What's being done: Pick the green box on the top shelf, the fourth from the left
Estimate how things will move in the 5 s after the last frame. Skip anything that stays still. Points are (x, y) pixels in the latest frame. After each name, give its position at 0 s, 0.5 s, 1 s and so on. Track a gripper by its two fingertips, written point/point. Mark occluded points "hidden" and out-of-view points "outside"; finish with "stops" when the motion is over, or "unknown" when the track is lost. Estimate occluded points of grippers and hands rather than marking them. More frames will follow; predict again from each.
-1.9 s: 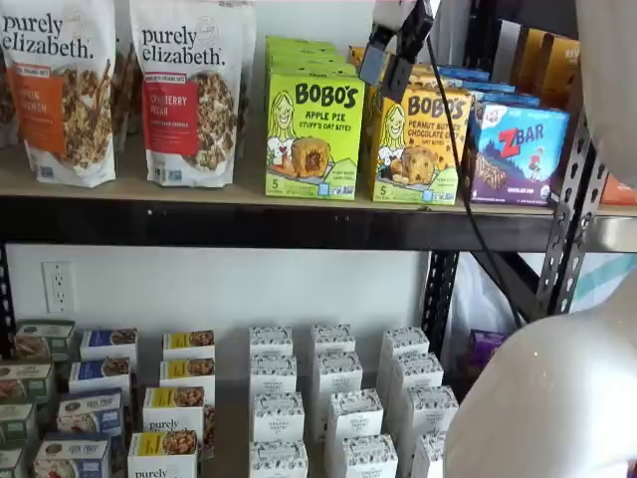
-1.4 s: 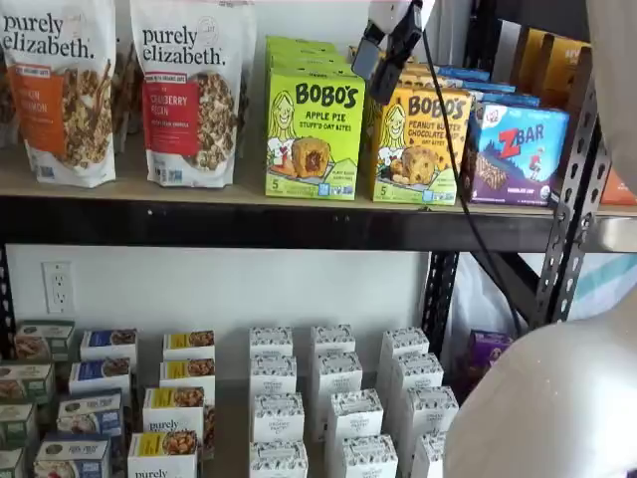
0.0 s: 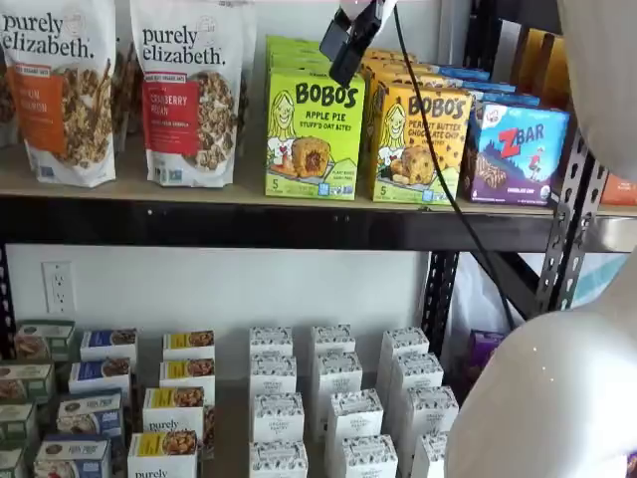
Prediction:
robot gripper: (338, 82)/(327, 55) (322, 76)/(316, 44) (321, 78)/(313, 50) (322, 83)/(314, 55) (323, 90)/(315, 61) (325, 100)/(317, 67) (326, 109)/(319, 73) (325, 116)/(320, 77) (324, 120)/(320, 80) (323, 122)/(319, 85) (320, 124)/(319, 91)

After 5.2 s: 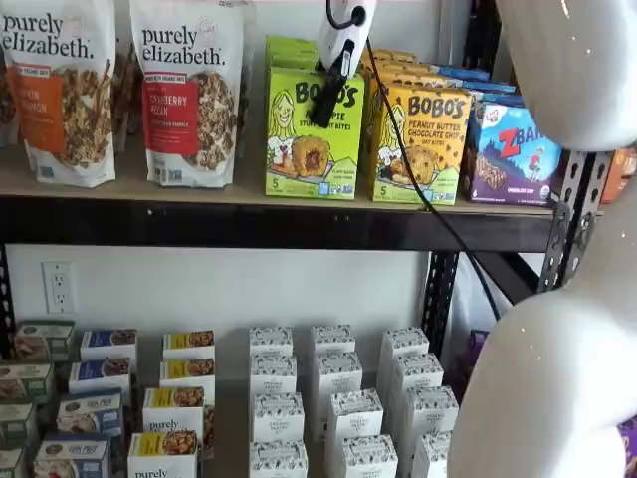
green Bobo's apple pie box: (314, 135) (313, 134) (313, 133) (313, 131) (314, 128) (320, 125) (329, 122) (340, 121) (353, 120) (365, 119) (374, 120)
robot gripper: (318, 124)/(318, 94) (318, 125)/(317, 97) (318, 125)/(316, 101) (317, 125)/(316, 103) (319, 122)/(317, 100) (324, 116)/(322, 95) (334, 111)/(331, 90) (345, 107)/(342, 88) (358, 105)/(354, 86) (371, 103)/(366, 84) (380, 103)/(374, 85)

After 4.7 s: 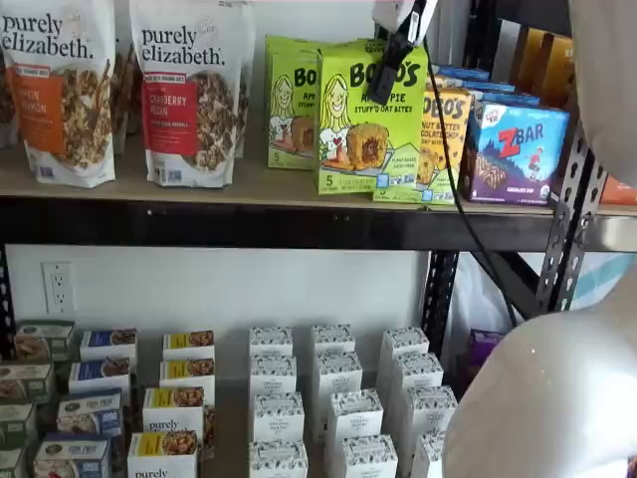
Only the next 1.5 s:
green Bobo's apple pie box: (370, 118) (377, 121) (385, 124) (390, 129)
robot gripper: (376, 102)/(370, 84) (383, 104)/(377, 86) (392, 108)/(385, 89) (397, 113)/(390, 94)

